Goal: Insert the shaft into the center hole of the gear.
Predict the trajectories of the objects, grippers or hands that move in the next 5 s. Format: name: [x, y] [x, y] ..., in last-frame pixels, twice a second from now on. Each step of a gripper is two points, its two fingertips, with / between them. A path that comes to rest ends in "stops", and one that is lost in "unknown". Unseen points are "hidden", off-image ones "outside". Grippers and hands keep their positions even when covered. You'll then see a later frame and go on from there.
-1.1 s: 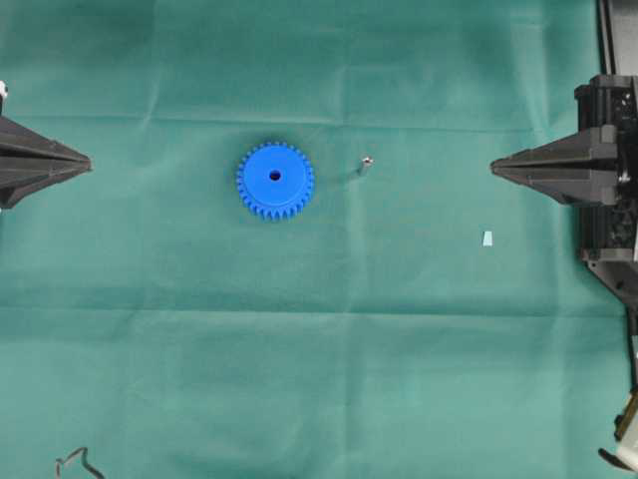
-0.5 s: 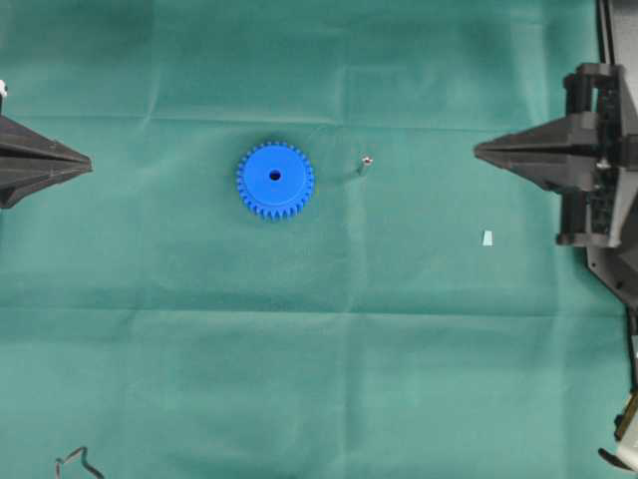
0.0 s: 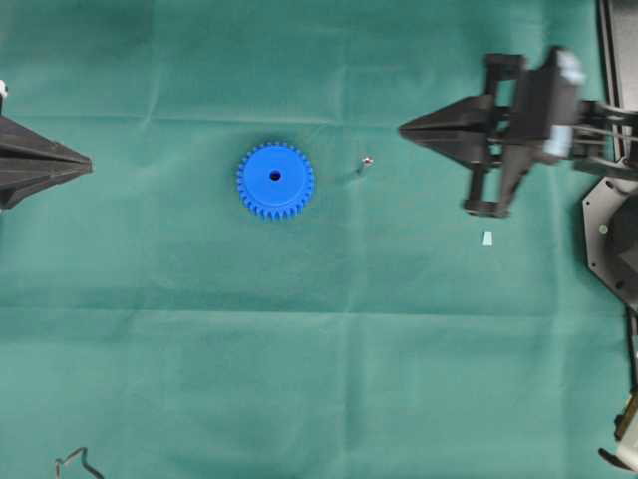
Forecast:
small metal shaft: [366, 165] [366, 165] [366, 165] [365, 155] [364, 146] [353, 140] [303, 148] [270, 156] [266, 160] [266, 162] [268, 166]
robot's right gripper: [401, 138]/[402, 128] [352, 182]/[363, 133] [356, 182]/[368, 136] [360, 163]/[363, 154] [359, 152]/[361, 141] [345, 150]/[348, 139] [271, 156]/[273, 145] [271, 167]/[274, 157] [266, 168]/[268, 158] stops

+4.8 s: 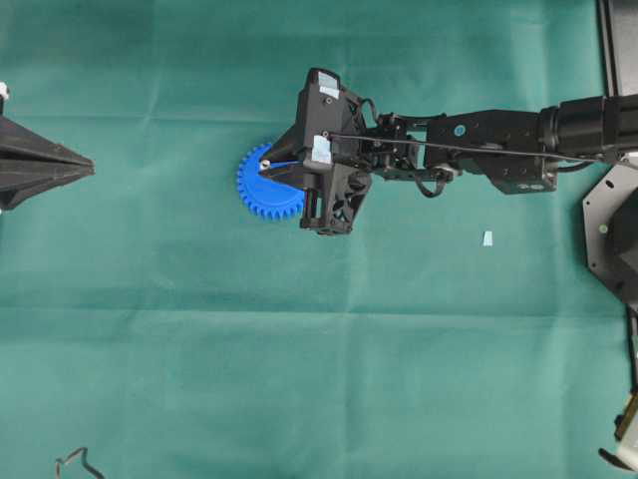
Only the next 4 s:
small metal shaft: [265, 166] [273, 166] [272, 167] [270, 166] [267, 162] [264, 163] [262, 165] [273, 171] [278, 173]
robot's right gripper: [261, 171]/[264, 161] [267, 173]/[270, 162] [267, 174]/[269, 163] [264, 172]/[267, 161] [260, 170]/[262, 159] [258, 172]/[260, 161] [258, 171]/[260, 161] [268, 182]/[270, 172] [275, 187]/[277, 177]

